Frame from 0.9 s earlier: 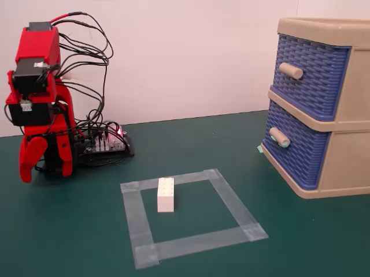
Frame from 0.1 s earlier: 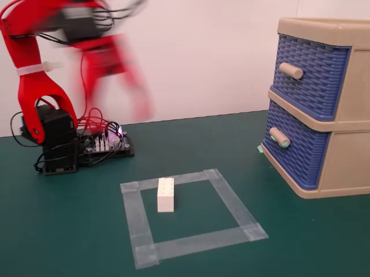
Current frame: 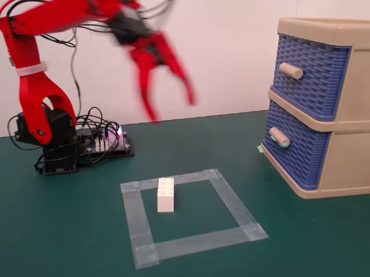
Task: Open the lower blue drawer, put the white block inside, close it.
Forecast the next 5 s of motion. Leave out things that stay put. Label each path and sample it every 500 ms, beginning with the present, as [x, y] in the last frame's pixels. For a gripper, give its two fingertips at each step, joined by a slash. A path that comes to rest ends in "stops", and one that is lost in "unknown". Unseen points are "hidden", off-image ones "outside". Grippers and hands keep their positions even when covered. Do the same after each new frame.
white block: [166, 195] [166, 195] [166, 195] [166, 195] [166, 195] [166, 195] [166, 195] [166, 195] [159, 185] [185, 140] [238, 111]
blue drawer with green-marked handle: [330, 141] [330, 141] [327, 142] [316, 142] [305, 143] [287, 144] [269, 145] stops
red robot gripper: [156, 121]/[193, 104] [212, 141]/[232, 114] [256, 156]/[263, 123] [250, 152]/[257, 127] [243, 149]/[251, 131] [224, 146]/[234, 129] [176, 154]/[199, 141] [143, 180]/[183, 180] [143, 182]/[174, 181] [175, 146]/[197, 139] [227, 102]/[246, 87]

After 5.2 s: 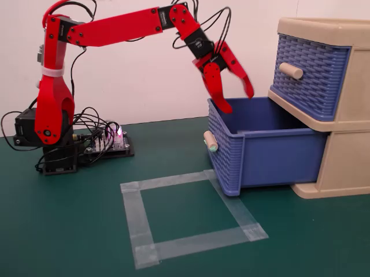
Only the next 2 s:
blue drawer with green-marked handle: [269, 145] [269, 145] [325, 141] [330, 141] [330, 141]
red robot gripper: [230, 112]/[251, 96] [144, 106]/[181, 99] [250, 143]/[276, 125] [182, 125]/[220, 116] [66, 148]/[111, 144]

